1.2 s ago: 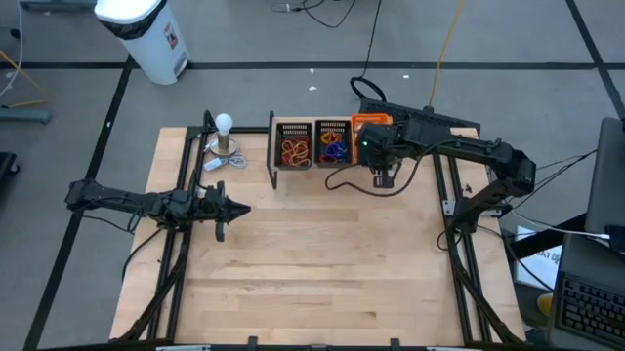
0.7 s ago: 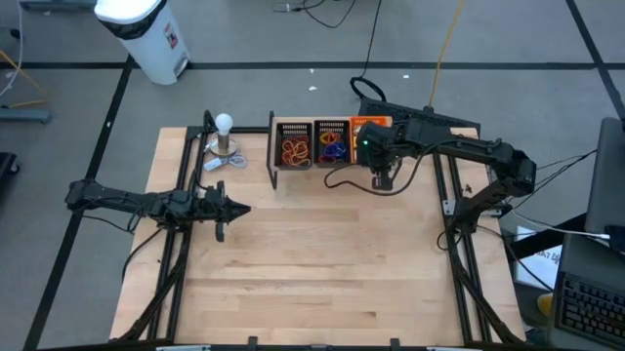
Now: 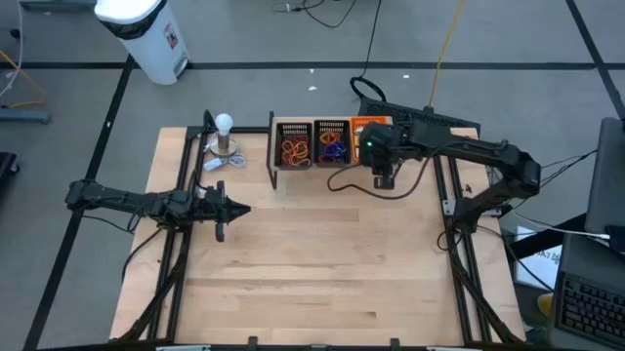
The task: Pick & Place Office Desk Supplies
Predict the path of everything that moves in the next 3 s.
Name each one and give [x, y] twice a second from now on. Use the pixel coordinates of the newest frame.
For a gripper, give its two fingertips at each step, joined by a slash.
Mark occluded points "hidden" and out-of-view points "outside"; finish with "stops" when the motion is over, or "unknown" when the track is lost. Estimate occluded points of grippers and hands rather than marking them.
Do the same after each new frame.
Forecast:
robot's left gripper: [250, 209]/[250, 211] [250, 210]/[250, 212] [250, 202]/[251, 203] [245, 192]/[245, 193] [240, 200]/[240, 200] [242, 208]/[242, 208] [245, 213]/[245, 213]
robot's right gripper: [371, 165]/[372, 155] [372, 167]/[374, 155] [389, 184]/[389, 177] [387, 196]/[387, 196] stops

